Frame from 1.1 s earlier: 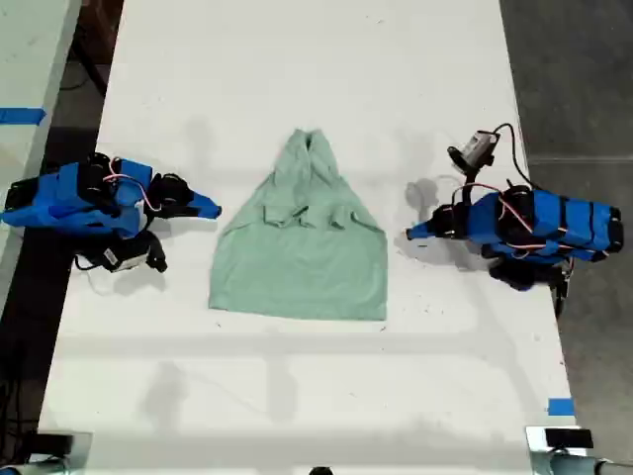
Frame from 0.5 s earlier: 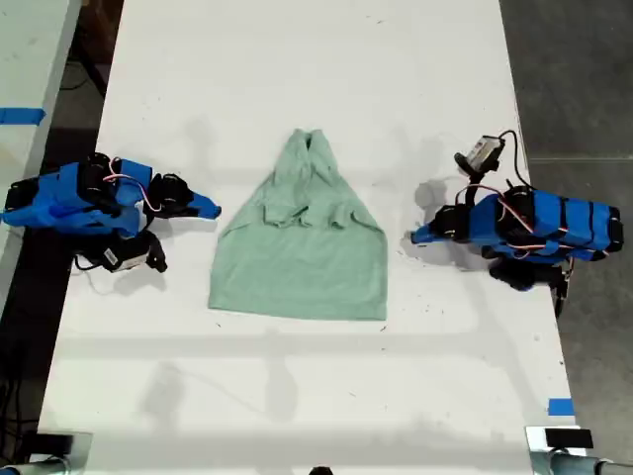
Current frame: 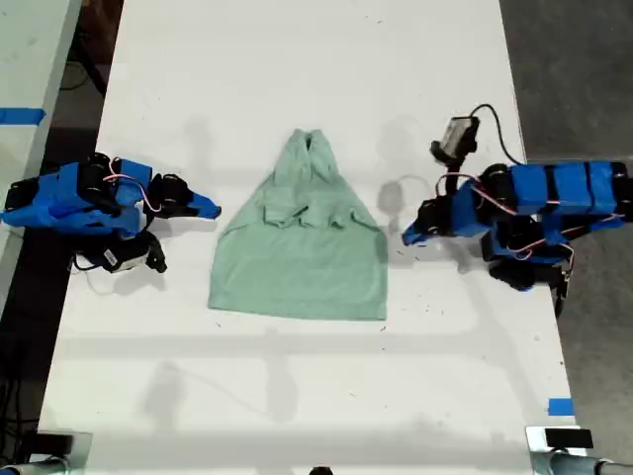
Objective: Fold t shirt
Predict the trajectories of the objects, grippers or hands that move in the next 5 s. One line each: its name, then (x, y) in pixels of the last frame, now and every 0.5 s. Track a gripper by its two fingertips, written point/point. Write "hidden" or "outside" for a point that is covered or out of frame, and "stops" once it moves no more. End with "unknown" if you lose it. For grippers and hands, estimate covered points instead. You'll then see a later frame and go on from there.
mint green t-shirt: (302, 243) (308, 243) (318, 248) (310, 247) stops
robot's right gripper: (405, 237)/(408, 237) (383, 264)/(394, 264) (380, 253)/(382, 253) (327, 269)/(329, 268) (339, 259)/(350, 258) (410, 249)/(411, 250) (418, 258)/(419, 258) stops

